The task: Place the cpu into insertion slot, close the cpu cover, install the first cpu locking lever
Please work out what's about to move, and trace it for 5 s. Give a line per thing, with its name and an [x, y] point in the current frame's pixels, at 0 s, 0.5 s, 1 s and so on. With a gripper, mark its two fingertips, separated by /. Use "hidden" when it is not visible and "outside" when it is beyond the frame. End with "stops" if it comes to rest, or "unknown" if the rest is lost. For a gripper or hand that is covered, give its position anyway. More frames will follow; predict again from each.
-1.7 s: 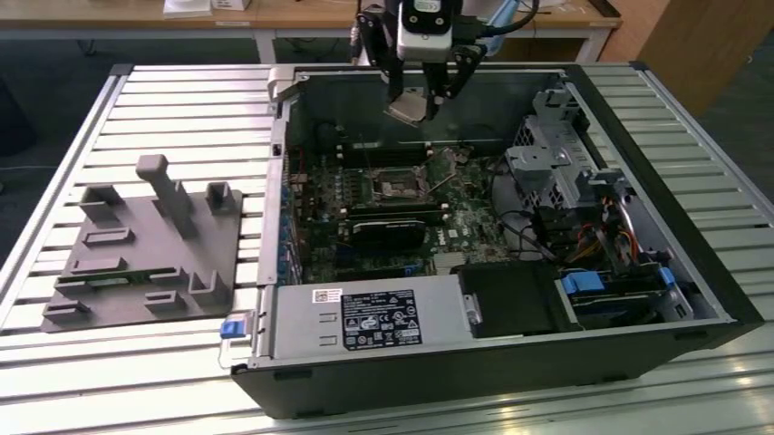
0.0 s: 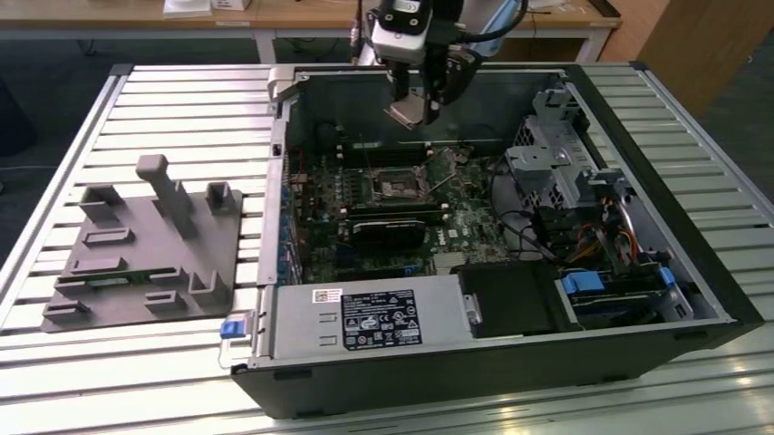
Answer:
silver CPU chip: [409, 111] [409, 113] [409, 114] [409, 115] [409, 117] [409, 119] [410, 122] [410, 124] stops
gripper: [427, 130]/[401, 111] [426, 131]/[402, 112] [426, 133]/[404, 113] [425, 135]/[405, 114] [424, 138]/[406, 116] [423, 140]/[407, 118] [422, 142]/[408, 119] [422, 145]/[408, 122] [421, 148]/[408, 125] stops

